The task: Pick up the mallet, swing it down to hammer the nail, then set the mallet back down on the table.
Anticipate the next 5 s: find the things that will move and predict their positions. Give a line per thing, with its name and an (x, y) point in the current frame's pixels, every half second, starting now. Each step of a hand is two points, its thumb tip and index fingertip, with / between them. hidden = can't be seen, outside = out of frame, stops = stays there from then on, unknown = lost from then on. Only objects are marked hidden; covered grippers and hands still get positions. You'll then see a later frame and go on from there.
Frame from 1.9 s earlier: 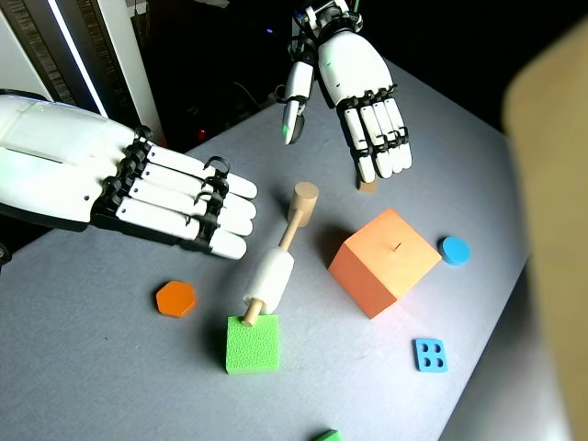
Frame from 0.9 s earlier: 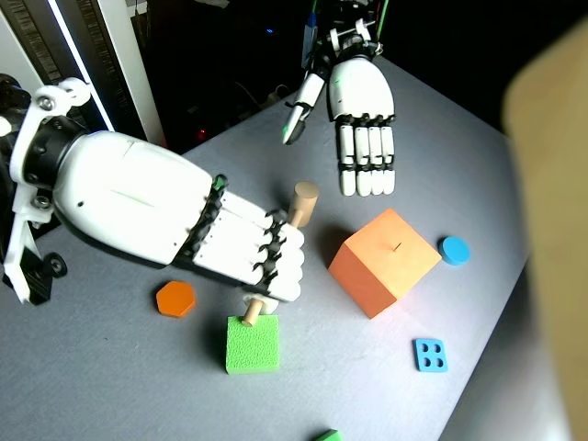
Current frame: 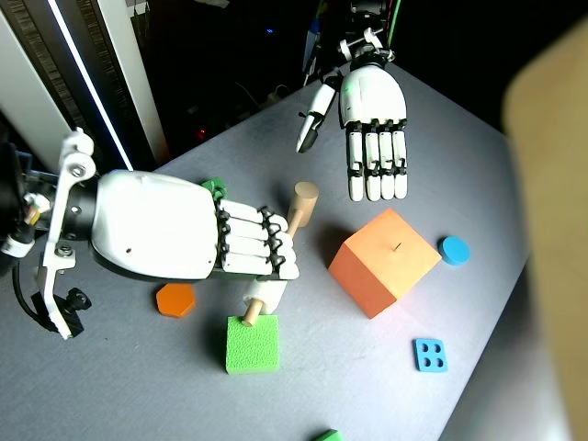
wooden mallet with white padded handle: (278, 257) (278, 257) (278, 257) (278, 257) (278, 257) (278, 257) (278, 257) (278, 257) (270, 254) (254, 246) (232, 232)
left robot hand: (233, 224)/(289, 227) (250, 229)/(308, 237) (268, 233)/(327, 246) (277, 238)/(333, 255) (283, 243)/(335, 264) (291, 246)/(339, 267) (290, 246)/(337, 267) (286, 250)/(328, 266) (278, 251)/(304, 261) (268, 246)/(285, 254) (252, 235)/(268, 243)
right robot hand: (300, 152)/(356, 200) (305, 160)/(364, 209) (310, 169)/(371, 218) (312, 174)/(373, 223) (314, 178)/(375, 227) (319, 181)/(382, 230) stops

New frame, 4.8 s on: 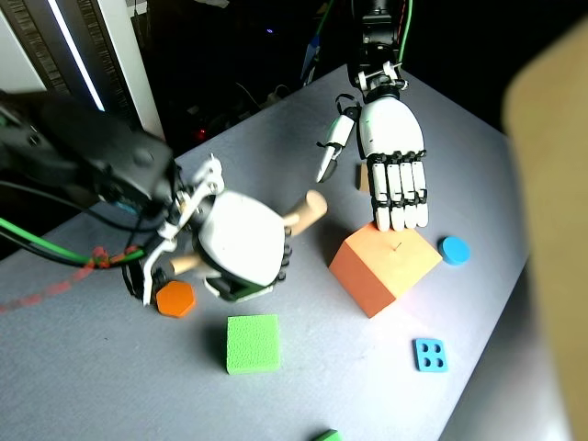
wooden mallet with white padded handle: (243, 241) (216, 219) (262, 225) (331, 255) (309, 264) (288, 274) (276, 271) (270, 260) (265, 249) (269, 250) (275, 254)
small thin nail: (397, 247) (397, 247) (397, 247) hidden hidden hidden hidden hidden (387, 257) (387, 252) (388, 245)
left robot hand: (262, 242)/(277, 250) (238, 226)/(254, 232) (279, 233)/(301, 241) (349, 260)/(369, 266) (327, 268)/(347, 275) (305, 277)/(324, 284) (292, 273)/(312, 280) (287, 261)/(306, 269) (281, 249)/(300, 257) (285, 241)/(317, 247) (291, 234)/(340, 237)
right robot hand: (318, 182)/(383, 231) (318, 182)/(383, 231) (317, 182)/(383, 231) (317, 182)/(383, 231) (317, 183)/(383, 231) (318, 183)/(383, 231) (322, 180)/(388, 229) (328, 174)/(396, 225) (335, 168)/(404, 222) (334, 161)/(404, 217) (332, 155)/(403, 210)

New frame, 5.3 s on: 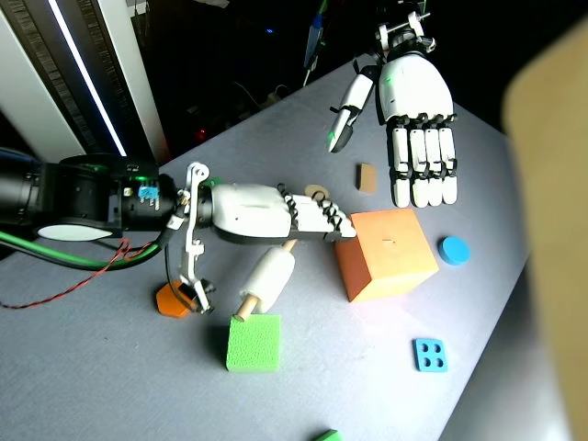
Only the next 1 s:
left robot hand: (294, 230)/(354, 231) (279, 221)/(335, 225) (214, 229)/(277, 241)
right robot hand: (331, 152)/(402, 207) (324, 149)/(396, 204) (318, 146)/(381, 205)

